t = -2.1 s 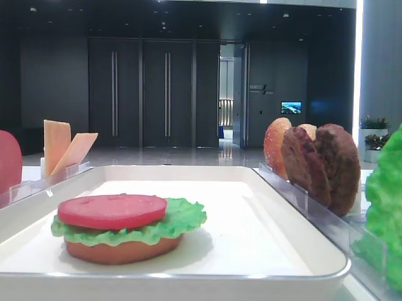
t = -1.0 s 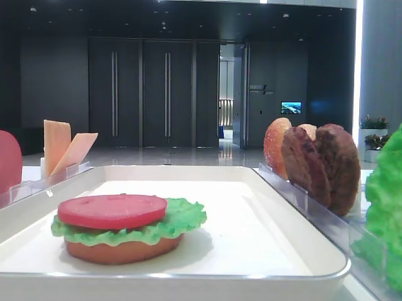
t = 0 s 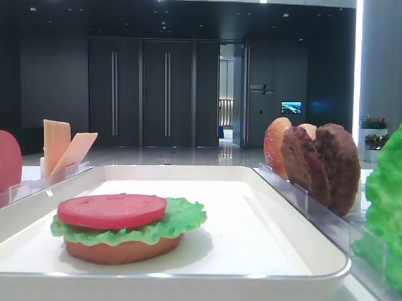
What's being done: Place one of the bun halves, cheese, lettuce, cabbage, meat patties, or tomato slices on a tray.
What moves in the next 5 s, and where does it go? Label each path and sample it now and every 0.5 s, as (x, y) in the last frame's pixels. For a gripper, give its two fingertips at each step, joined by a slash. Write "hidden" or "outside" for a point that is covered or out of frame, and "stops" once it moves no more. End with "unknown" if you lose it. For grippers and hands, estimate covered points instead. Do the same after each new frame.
robot's right gripper: outside outside outside outside outside (325, 46)/(391, 60) (254, 35)/(319, 55) (233, 79)/(297, 95) (238, 103)/(298, 114) (242, 107)/(301, 116) (248, 119)/(306, 125)

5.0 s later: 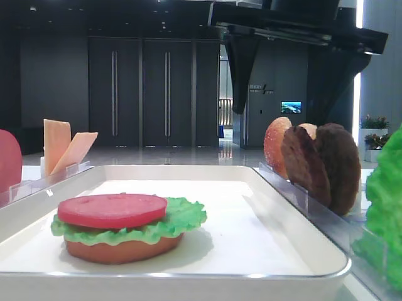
brown meat patty: (305, 167) (305, 167) (305, 167) (305, 167) (305, 167) (305, 167) (305, 167) (305, 167) (308, 168) (310, 164) (296, 125)
robot's right gripper: (248, 118)/(306, 125) (249, 124)/(307, 130) (245, 125)/(303, 132) (244, 133)/(303, 140) (249, 148)/(305, 151) (263, 151)/(306, 151) (269, 153)/(309, 153) (276, 160)/(308, 159) (292, 160)/(305, 159) (301, 160)/(311, 159) (294, 114)/(304, 114)

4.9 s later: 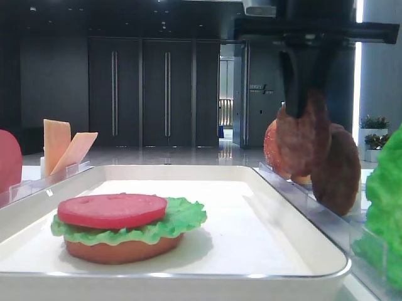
brown meat patty: (303, 133) (256, 86) (146, 37) (91, 73) (57, 116) (90, 137) (99, 147) (100, 153) (101, 163) (109, 172) (120, 196)
robot's right gripper: (297, 121)/(307, 121) (265, 71)/(276, 74) outside/(159, 10) (92, 50)/(105, 61) (63, 94)/(75, 105) (98, 121)/(109, 130) (107, 126)/(117, 134) (105, 132)/(116, 141) (109, 141)/(120, 150) (105, 138)/(141, 165) (147, 111)/(197, 142)

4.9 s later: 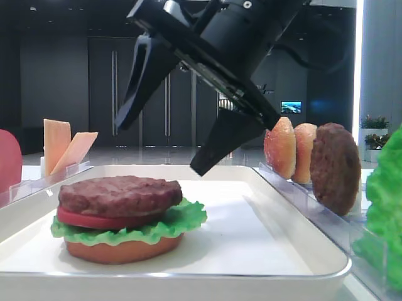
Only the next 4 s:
robot's right gripper: (131, 135)/(184, 167) (207, 22)/(248, 54) (355, 51)/(399, 65) outside outside stops

